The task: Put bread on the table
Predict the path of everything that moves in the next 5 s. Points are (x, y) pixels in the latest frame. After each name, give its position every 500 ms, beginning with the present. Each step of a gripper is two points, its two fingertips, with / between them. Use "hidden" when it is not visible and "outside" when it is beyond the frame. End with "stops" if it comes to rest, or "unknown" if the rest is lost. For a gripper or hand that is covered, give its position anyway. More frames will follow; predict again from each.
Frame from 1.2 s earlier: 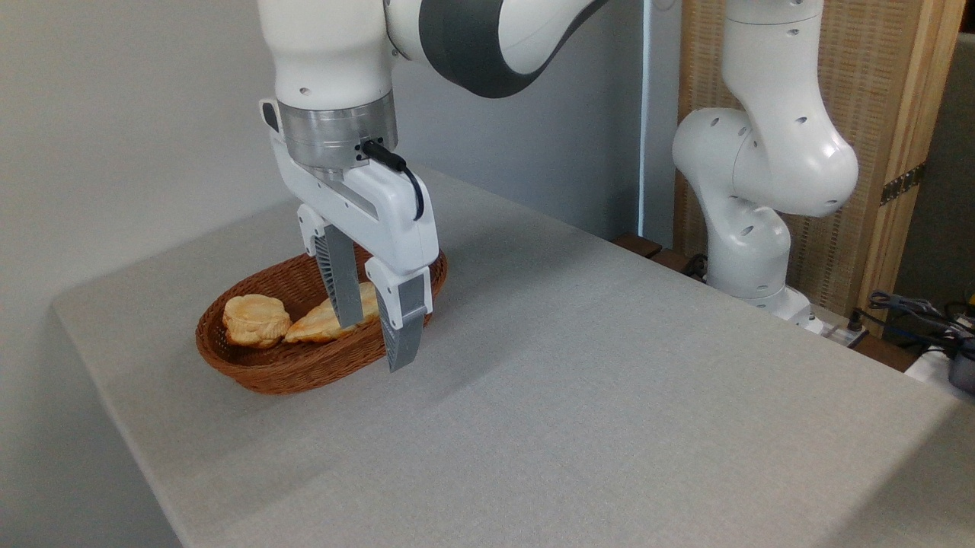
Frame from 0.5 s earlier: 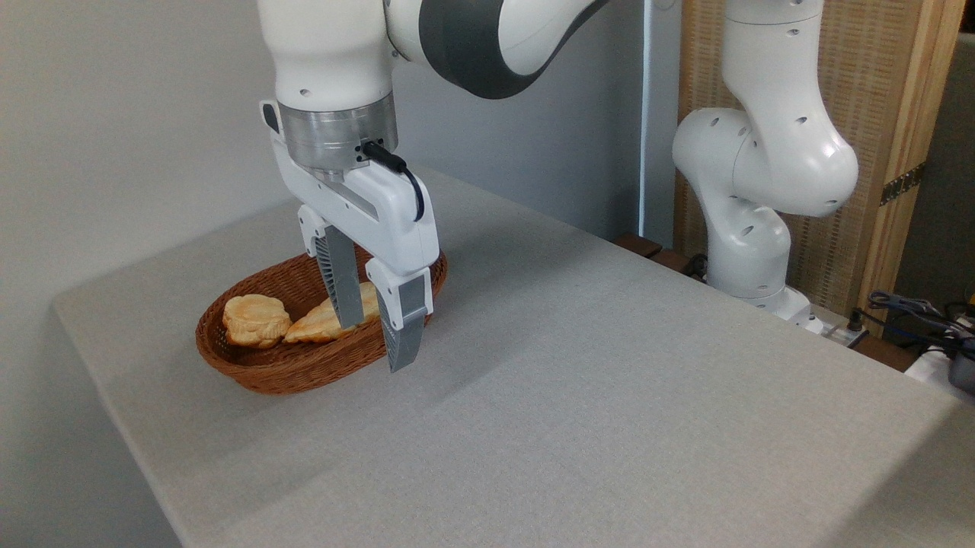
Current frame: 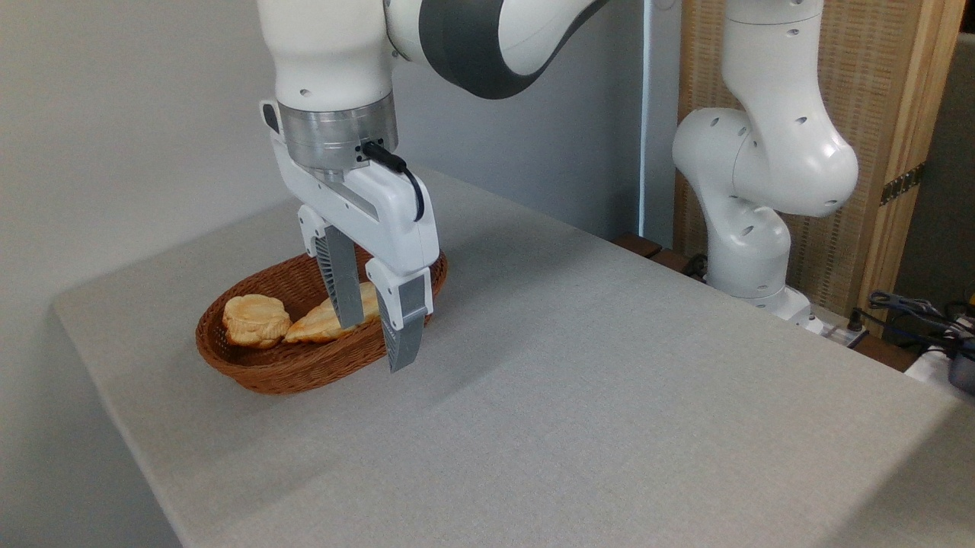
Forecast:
robot gripper: (402, 367)/(350, 323) (402, 367)/(350, 323) (402, 367)/(350, 323) (390, 364)/(343, 320) (365, 354)/(328, 312) (317, 330)/(309, 291) (285, 324)/(294, 282) (262, 332)/(276, 288) (254, 337)/(269, 296) (257, 346)/(274, 305) (261, 352)/(277, 312)

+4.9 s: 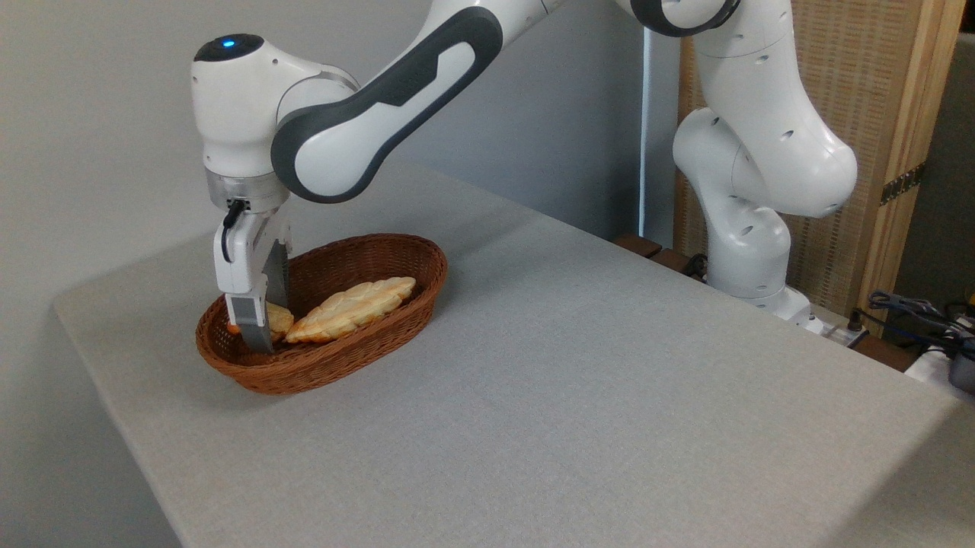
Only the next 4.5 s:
round bread roll: (259, 320) (259, 319) (259, 318) (259, 317) (262, 300) (309, 295) (353, 333) (396, 382) (410, 411) (413, 409)
long pale bread: (352, 309) (352, 309) (352, 309) (352, 309) (356, 304) (372, 300) (347, 312) stops
robot gripper: (261, 353)/(277, 312) (262, 348)/(276, 313) (263, 342)/(274, 314) (264, 336)/(273, 315) (268, 317)/(274, 295) (323, 315)/(318, 292) (376, 361)/(363, 330) (417, 395)/(398, 363) (421, 402)/(390, 351) (417, 402)/(385, 349)

